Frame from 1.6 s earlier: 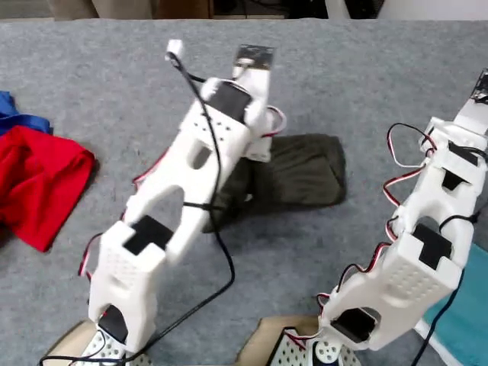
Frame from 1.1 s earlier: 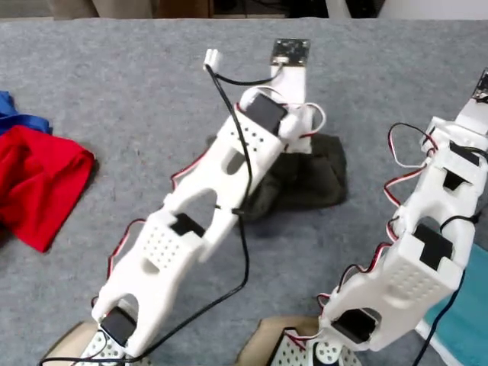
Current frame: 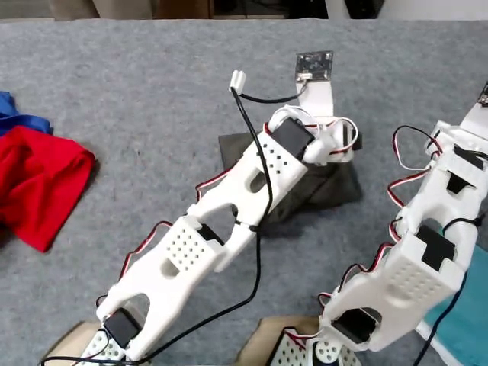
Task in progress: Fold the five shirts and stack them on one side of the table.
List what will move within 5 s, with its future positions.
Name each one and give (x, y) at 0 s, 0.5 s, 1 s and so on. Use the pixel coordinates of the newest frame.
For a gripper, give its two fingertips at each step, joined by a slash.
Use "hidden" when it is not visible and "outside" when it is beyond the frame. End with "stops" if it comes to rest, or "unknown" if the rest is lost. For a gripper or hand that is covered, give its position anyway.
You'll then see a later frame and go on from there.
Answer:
left gripper: (314, 162)/(345, 155) (216, 134)/(242, 124) (169, 166)/(189, 154) (163, 163)/(182, 151) (157, 158)/(177, 147) (171, 157)/(187, 153) (183, 166)/(194, 166) (192, 170)/(201, 170) (205, 167)/(212, 167) (218, 165)/(225, 165) (232, 167)/(238, 167)
right gripper: (432, 168)/(437, 171) (414, 163)/(420, 165) (340, 142)/(345, 140) (313, 152)/(318, 149) (303, 163)/(308, 159) (336, 179)/(341, 175) (361, 182)/(367, 178) (364, 182)/(372, 177) (360, 185)/(372, 179) (355, 191)/(370, 184) (346, 204)/(361, 199)

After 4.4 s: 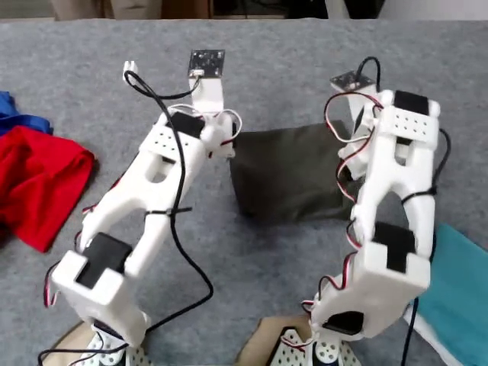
olive green shirt: (295, 173) (295, 174) (294, 174) (306, 178) (319, 183) (343, 193) (413, 229) (457, 249) (454, 259) (450, 274) (447, 273)
left gripper: (215, 165)/(222, 165) (232, 167)/(238, 167) (234, 167)/(240, 167) (251, 168)/(257, 168) (268, 170)/(274, 170) (295, 180)/(301, 180) (357, 223)/(363, 224) (404, 244)/(410, 246) (401, 252)/(408, 254) (393, 253)/(413, 260) (365, 212)/(398, 217)
right gripper: (357, 188)/(371, 181) (348, 203)/(364, 197) (339, 209)/(348, 207) (354, 211)/(361, 211) (369, 213)/(375, 214) (392, 225)/(397, 227) (448, 278)/(454, 281) outside outside outside outside

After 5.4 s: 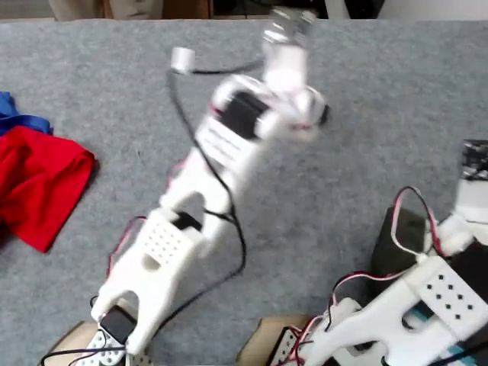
olive green shirt: (438, 267) (436, 267) (434, 268) (431, 271) (429, 274) (386, 258) (284, 208) (263, 198) (263, 198) (263, 200) (240, 177)
left gripper: (286, 142)/(318, 136) (206, 103)/(242, 82) (180, 99)/(215, 77) (120, 98)/(153, 73) (75, 106)/(107, 81) (61, 108)/(93, 82) outside (59, 146)/(85, 127) (194, 162)/(218, 150) (236, 201)/(246, 200) (207, 149)/(213, 147)
right gripper: (438, 268)/(448, 271) (438, 267)/(454, 270) (439, 266)/(458, 269) (419, 270)/(435, 272) (399, 266)/(408, 267) (340, 240)/(345, 238) (198, 196)/(202, 190) (235, 158)/(245, 149) (381, 159)/(392, 160) (377, 169)/(385, 172) (377, 165)/(385, 168)

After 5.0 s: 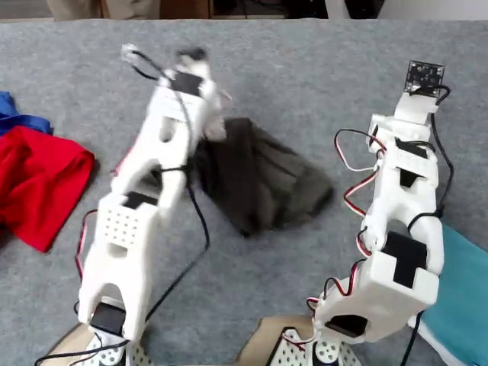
olive green shirt: (240, 177) (174, 128) (172, 128) (169, 128) (176, 129) (187, 134) stops
left gripper: (207, 149)/(213, 147) (133, 108)/(138, 104) (131, 122)/(136, 117) (129, 122)/(134, 117) (121, 121)/(127, 117) (109, 122)/(114, 117) stops
right gripper: (377, 165)/(385, 168) (343, 168)/(352, 166) (252, 149)/(264, 142) (222, 156)/(229, 151) (260, 136)/(265, 134) (303, 118)/(311, 118) (311, 115)/(326, 115) (271, 121)/(287, 116) (259, 123)/(272, 118) (265, 123)/(273, 120) (271, 136)/(277, 134)

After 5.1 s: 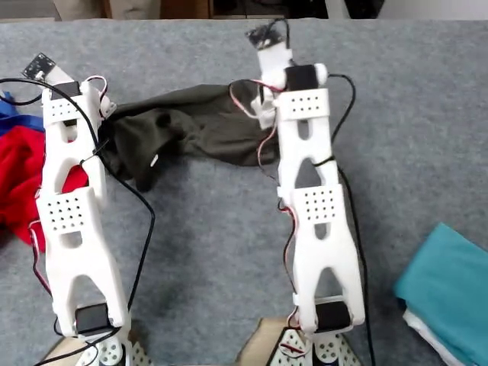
right gripper: (272, 139)/(278, 136) (261, 159)/(266, 155) (252, 175)/(257, 170) (262, 185)/(267, 181) (253, 195)/(256, 189) (254, 197)/(257, 191) (256, 197)/(258, 191) (258, 191)/(261, 185) (250, 177)/(254, 171) (263, 163)/(268, 158) (262, 162)/(266, 157)

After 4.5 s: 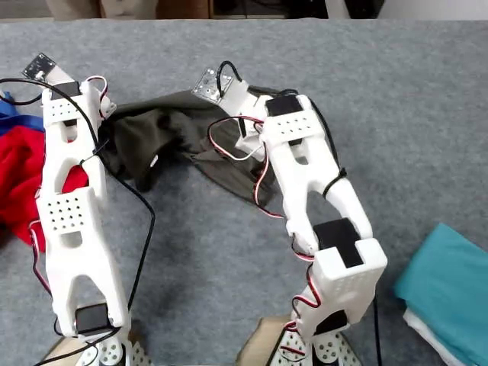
left gripper: (112, 124)/(117, 119) (112, 124)/(117, 119) (99, 120)/(109, 112) (82, 115)/(99, 103) (81, 124)/(102, 113) (123, 172)/(142, 173) (129, 191)/(147, 193) (133, 197)/(150, 198) (135, 199)/(150, 200) (135, 201)/(150, 202) (140, 204)/(156, 207)
right gripper: (263, 163)/(268, 158) (262, 162)/(266, 157) (271, 157)/(276, 152) (282, 151)/(288, 147) (291, 146)/(297, 143) stops

